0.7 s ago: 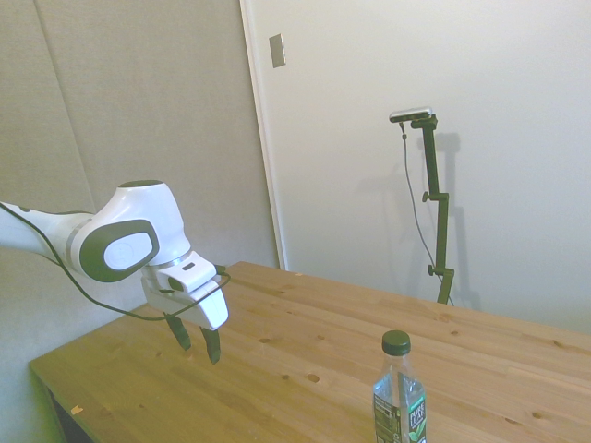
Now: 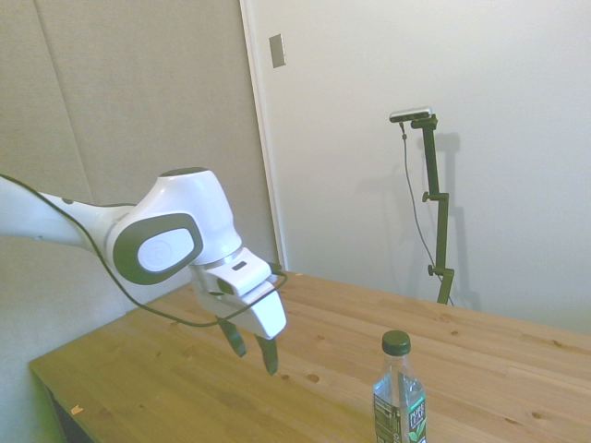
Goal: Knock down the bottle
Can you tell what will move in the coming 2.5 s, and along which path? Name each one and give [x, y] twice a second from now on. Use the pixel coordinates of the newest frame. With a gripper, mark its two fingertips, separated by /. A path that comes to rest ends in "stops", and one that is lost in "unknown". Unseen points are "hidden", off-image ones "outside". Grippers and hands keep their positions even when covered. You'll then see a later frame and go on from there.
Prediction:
clear plastic tea bottle with dark cap: [400, 404] [400, 404] [400, 404] [400, 404] [402, 402] [410, 392]
gripper: [273, 367]/[244, 352] [324, 365]/[292, 347] [355, 381]/[319, 361] [374, 381]/[355, 371] [384, 367]/[376, 363] [414, 334]/[407, 330]

